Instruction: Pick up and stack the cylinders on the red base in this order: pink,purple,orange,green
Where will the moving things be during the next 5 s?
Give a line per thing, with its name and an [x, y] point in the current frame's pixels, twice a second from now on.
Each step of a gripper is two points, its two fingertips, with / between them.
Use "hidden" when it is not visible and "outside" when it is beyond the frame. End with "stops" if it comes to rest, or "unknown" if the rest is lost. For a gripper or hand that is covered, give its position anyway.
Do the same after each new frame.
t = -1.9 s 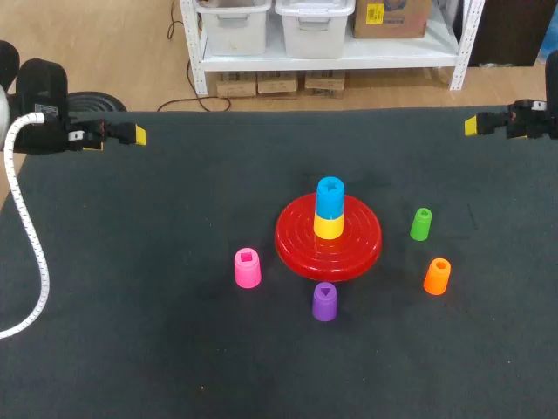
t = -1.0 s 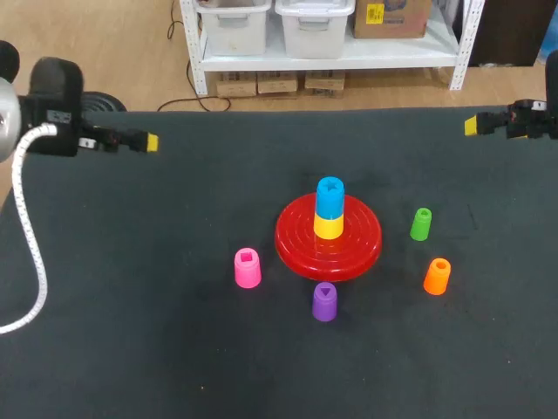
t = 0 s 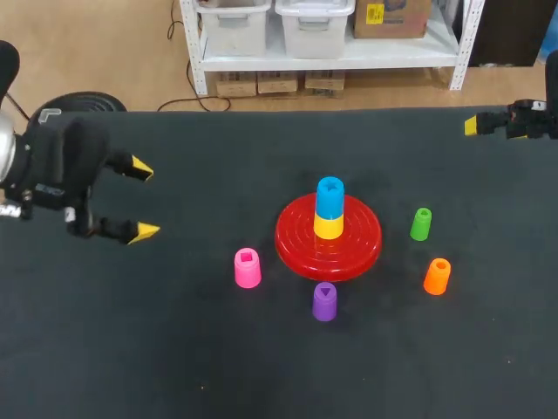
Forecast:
robot's left gripper: [149, 177]/[153, 229] [153, 166]/[138, 223] [157, 173]/[149, 224] [153, 178]/[146, 228] [139, 174]/[130, 224] stops
robot's right gripper: [468, 129]/[507, 132] [468, 129]/[507, 132] [468, 129]/[507, 132] [468, 129]/[507, 132] [468, 129]/[507, 132] [470, 127]/[509, 128] [391, 115]/[427, 91] [359, 148]/[378, 107] [316, 167]/[317, 120] [278, 209]/[267, 168] [267, 214]/[262, 177]

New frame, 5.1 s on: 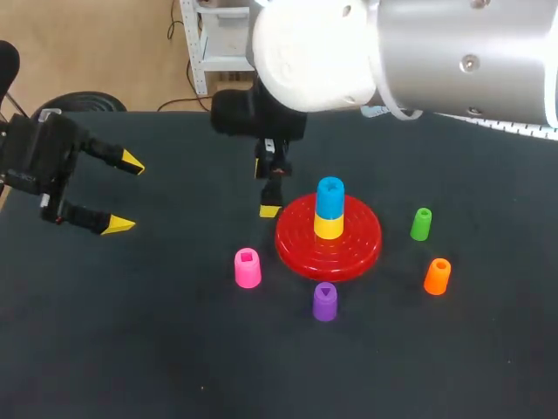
pink cylinder: [248, 268] [248, 268] [248, 268] [248, 268] [248, 268] [248, 268] [248, 268] [250, 255] [268, 193] [307, 145] [324, 150]
robot's right gripper: [267, 213]/[262, 177] [253, 251]/[245, 210] [255, 267]/[247, 228] [252, 280]/[243, 241] [250, 285]/[242, 245] [250, 284]/[243, 244] [249, 275]/[244, 253] [247, 269]/[244, 252] [267, 193]/[265, 174] [305, 148]/[305, 127] [329, 155]/[331, 136]

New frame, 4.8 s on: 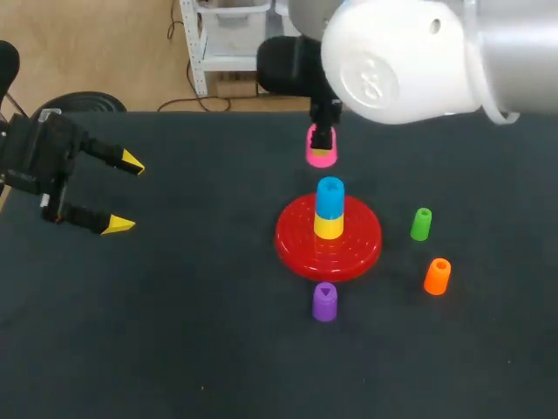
pink cylinder: [322, 146] [327, 156] [330, 164] [331, 168] [332, 172] [331, 172] [330, 173] stops
robot's right gripper: [320, 151]/[321, 131] [326, 160]/[328, 142] [328, 168]/[330, 150] [333, 173]/[335, 156] [331, 177]/[333, 160] [328, 178]/[330, 160] [329, 177]/[331, 159] [333, 177]/[335, 160] [332, 179]/[334, 161] [330, 183]/[332, 166] [328, 182]/[331, 166]

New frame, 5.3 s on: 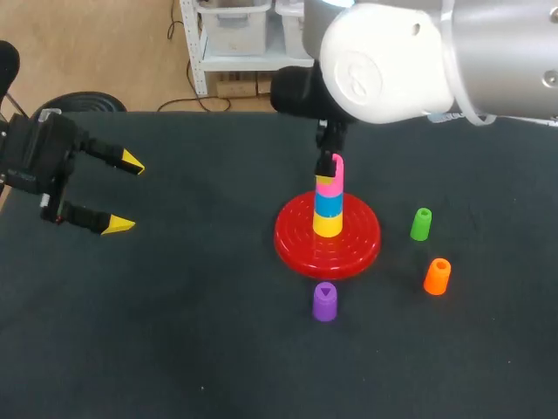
robot's right gripper: [325, 180]/[328, 155] [324, 179]/[329, 134] [328, 256]/[333, 207] [320, 328]/[327, 276] [323, 323]/[331, 275] [317, 320]/[325, 270] [320, 325]/[328, 273] [326, 317]/[333, 265] [322, 320]/[329, 270] [322, 322]/[329, 273] [325, 306]/[327, 288]

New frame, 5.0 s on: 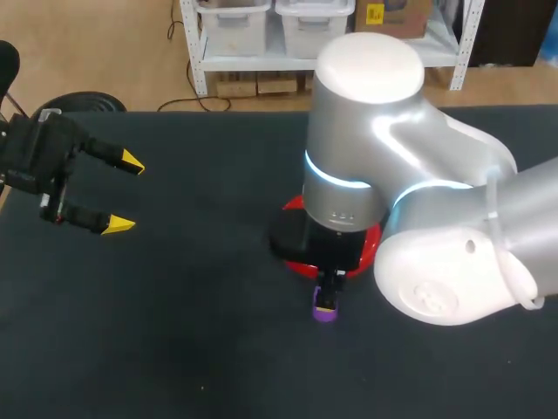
purple cylinder: [325, 302] [323, 289] [335, 206] [343, 162] [339, 154] [336, 147] stops
robot's right gripper: [325, 306]/[327, 288] [322, 292]/[324, 274] [330, 209]/[332, 188] [345, 139]/[346, 119] [335, 145]/[336, 129] [336, 147]/[336, 132] [336, 146]/[337, 130] [331, 148]/[332, 132] [332, 150]/[333, 134] stops

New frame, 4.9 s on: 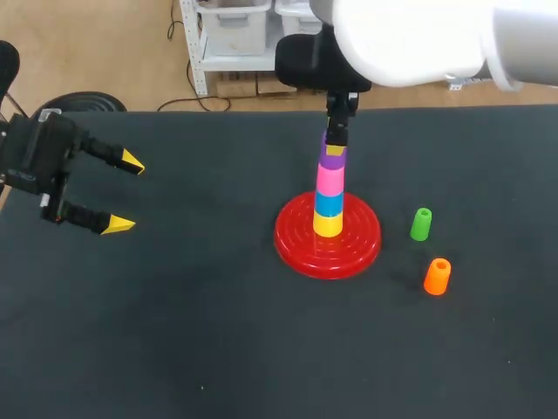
robot's right gripper: [334, 151]/[335, 135] [334, 155]/[335, 140] [333, 155]/[333, 141] [329, 160]/[330, 128] [358, 157]/[369, 113] [420, 233]/[445, 192] [441, 274]/[467, 234] [436, 285]/[460, 245] [426, 287]/[449, 250] stops

